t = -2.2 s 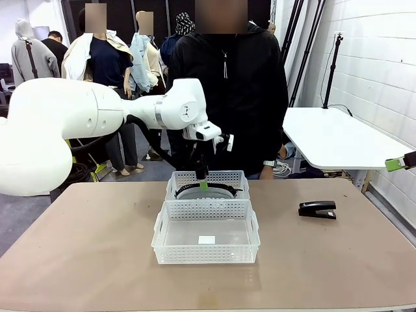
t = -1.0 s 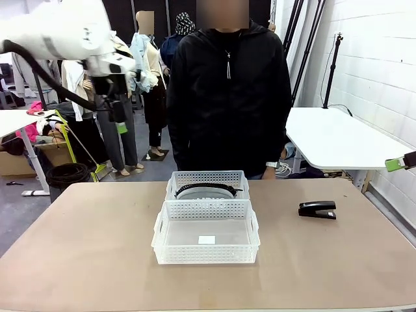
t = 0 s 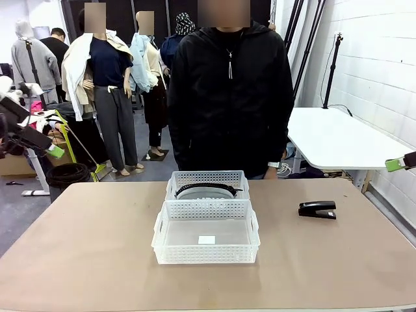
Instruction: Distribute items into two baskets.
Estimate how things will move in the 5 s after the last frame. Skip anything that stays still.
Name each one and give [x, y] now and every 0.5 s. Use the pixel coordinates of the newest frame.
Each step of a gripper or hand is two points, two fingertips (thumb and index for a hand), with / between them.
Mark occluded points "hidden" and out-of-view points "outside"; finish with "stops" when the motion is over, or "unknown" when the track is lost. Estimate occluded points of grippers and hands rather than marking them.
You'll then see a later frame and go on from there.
hand on the right: [264, 185]/[267, 193] [264, 184]/[267, 192] [265, 170]/[268, 178] [274, 134]/[280, 142] [286, 161]/[306, 172] [282, 159]/[301, 167] [280, 159]/[300, 168] [282, 160]/[302, 170] [286, 163]/[306, 175] stops
robot's left gripper: [62, 155]/[48, 152] [57, 161]/[55, 161] [44, 173]/[45, 173] stops
robot's right gripper: [403, 167]/[387, 167] [403, 167]/[387, 167] [403, 167]/[387, 167] [403, 167]/[387, 167] [403, 167]/[387, 167] [403, 167]/[387, 167] [403, 167]/[387, 167] [403, 167]/[387, 167] [403, 167]/[387, 167] [393, 162]/[378, 163] [366, 155]/[356, 161]

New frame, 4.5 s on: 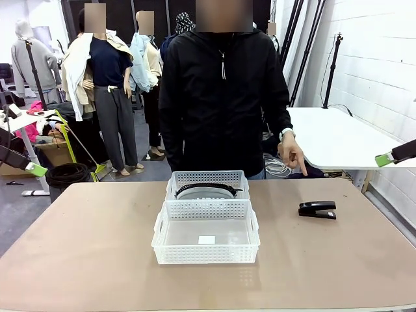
robot's right gripper: [393, 162]/[378, 163] [366, 155]/[356, 161] [342, 154]/[338, 165] [335, 171]/[337, 184] [326, 184]/[330, 197] [322, 194]/[326, 207] [320, 202]/[324, 216] [320, 206]/[324, 220] [320, 207]/[323, 219] [320, 212]/[321, 217] [320, 212]/[321, 216]

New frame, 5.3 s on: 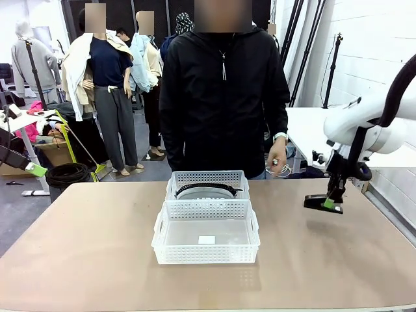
black stapler: [324, 203] [346, 181] [367, 167] [369, 168] [370, 169] [370, 169] [370, 169] [370, 169] [352, 166] [330, 163] [307, 160]
hand on the right: [269, 165]/[274, 175] [263, 182]/[268, 190] [259, 183]/[263, 192] [259, 182]/[263, 191] [251, 162]/[256, 171] [223, 137]/[233, 150] [215, 158]/[227, 176] stops
robot's right gripper: [326, 204]/[326, 208] [350, 181]/[348, 184] [371, 168]/[367, 170] [375, 169]/[371, 172] [375, 169]/[370, 172] [375, 169]/[370, 172] [375, 169]/[370, 172] [375, 169]/[370, 172] [370, 167]/[365, 170] [347, 157]/[343, 160] [315, 159]/[312, 163]

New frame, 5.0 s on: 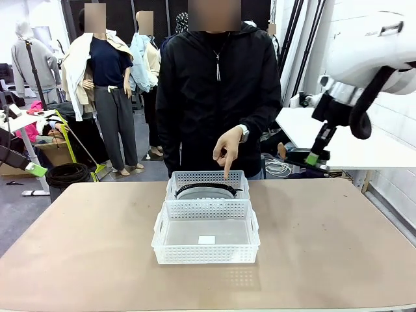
black stapler: [307, 160] [278, 164] [260, 173] [241, 187] [224, 200] [215, 210] [210, 219] [210, 225] [210, 231] [211, 235] [211, 235]
robot's right gripper: [315, 159]/[312, 163] [283, 162]/[281, 167] [264, 171]/[263, 176] [245, 184]/[245, 189] [228, 195]/[228, 201] [219, 204]/[219, 210] [213, 215]/[213, 220] [213, 224]/[213, 230] [213, 224]/[213, 230] [212, 220]/[213, 232] [215, 211]/[215, 227]

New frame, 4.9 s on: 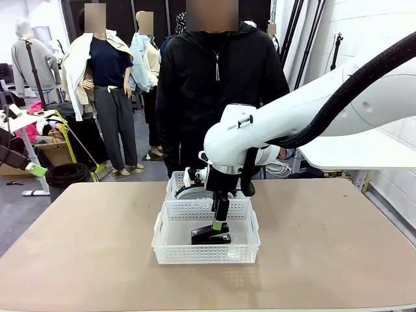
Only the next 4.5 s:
hand on the right: outside [257, 177]/[262, 187] [258, 179]/[262, 188] [258, 181]/[262, 190] [260, 183]/[264, 191] [261, 184]/[265, 192] [263, 185]/[266, 194] [265, 185]/[268, 193] stops
robot's right gripper: [214, 212]/[215, 228] [215, 211]/[216, 227] [215, 211]/[216, 227] [215, 211]/[216, 227] [223, 203]/[222, 218] [271, 194]/[266, 208] [332, 186]/[323, 197] [355, 173]/[345, 180] stops

